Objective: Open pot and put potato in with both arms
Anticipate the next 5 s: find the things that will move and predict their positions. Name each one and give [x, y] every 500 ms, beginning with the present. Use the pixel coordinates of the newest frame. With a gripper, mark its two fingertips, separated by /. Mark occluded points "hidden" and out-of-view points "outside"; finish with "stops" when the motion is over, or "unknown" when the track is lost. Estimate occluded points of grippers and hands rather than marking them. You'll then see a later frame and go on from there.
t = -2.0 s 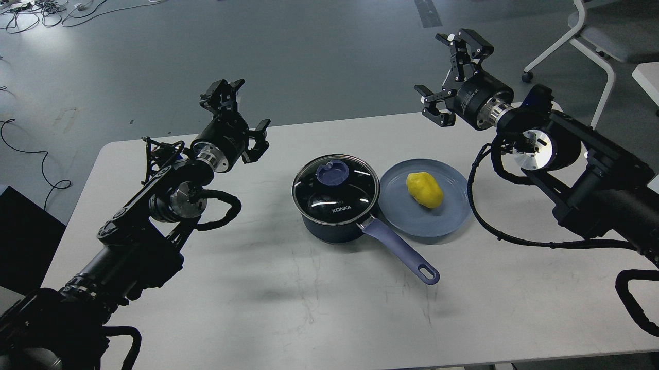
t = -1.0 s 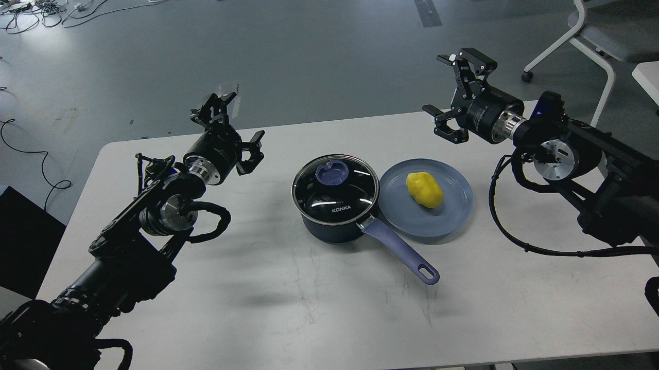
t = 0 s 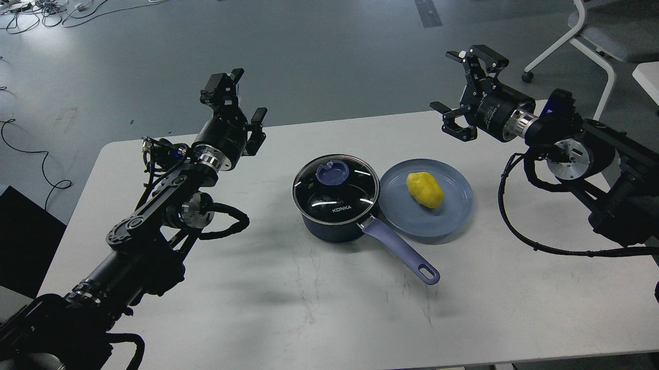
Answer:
glass lid with blue knob: [336, 188] [336, 188] [336, 188] [336, 188] [336, 188] [336, 188] [336, 188] [337, 187] [340, 184] [342, 182] [300, 163]
robot's left gripper: [238, 68]/[263, 103] [323, 109]/[291, 101] [355, 173]/[328, 139] [352, 183]/[328, 148] [356, 197]/[333, 163] [359, 193]/[336, 158] [357, 187]/[332, 158] [358, 185]/[343, 167] [358, 184]/[343, 166] [359, 176]/[344, 157] [321, 153]/[306, 135]
robot's right gripper: [446, 53]/[430, 100] [464, 52]/[447, 99] [468, 58]/[451, 104] [473, 63]/[456, 109] [473, 72]/[459, 117] [473, 75]/[459, 120] [473, 81]/[460, 125] [473, 82]/[461, 126] stops

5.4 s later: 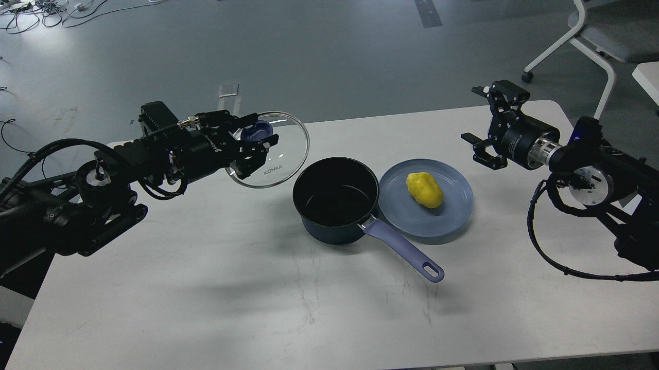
glass lid with blue knob: [267, 149] [249, 171] [238, 198] [228, 224] [231, 230] stops
yellow potato: [425, 190] [425, 190] [425, 190] [425, 190] [425, 190] [425, 190] [425, 190] [425, 190] [424, 189] [420, 183] [379, 137]
robot's left gripper: [279, 142]/[262, 125] [254, 167]/[238, 152] [246, 203]/[229, 189] [240, 220]/[220, 204] [250, 222]/[223, 201] [234, 111]/[207, 117] [224, 62]/[227, 105] [216, 72]/[222, 115] [222, 92]/[227, 133] stops
robot's right gripper: [472, 89]/[460, 132] [468, 93]/[458, 136] [466, 97]/[457, 140] [469, 99]/[460, 140] [469, 97]/[460, 139] [453, 88]/[450, 129] [406, 143]/[434, 150] [407, 178]/[436, 168] [411, 192]/[433, 181] [409, 189]/[421, 183] [371, 140]/[382, 132]

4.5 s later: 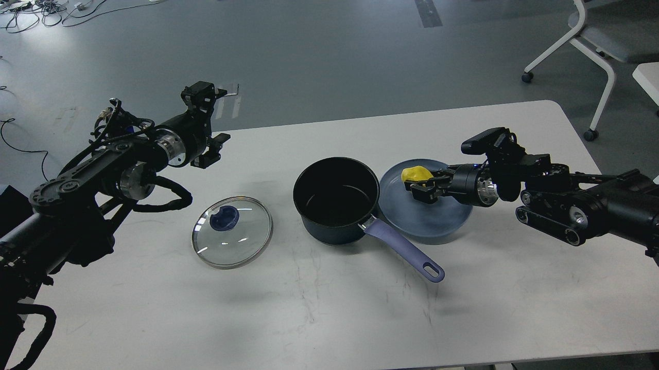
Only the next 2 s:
yellow potato: [419, 182] [375, 133] [333, 176] [335, 194] [325, 202]
robot's left gripper: [224, 90]/[228, 130] [220, 89]/[225, 129] [214, 88]/[218, 128] [212, 80]/[220, 121] unknown
robot's right gripper: [408, 187]/[420, 181] [363, 142]/[375, 133] [321, 190]/[344, 165] [314, 81]/[339, 96] unknown

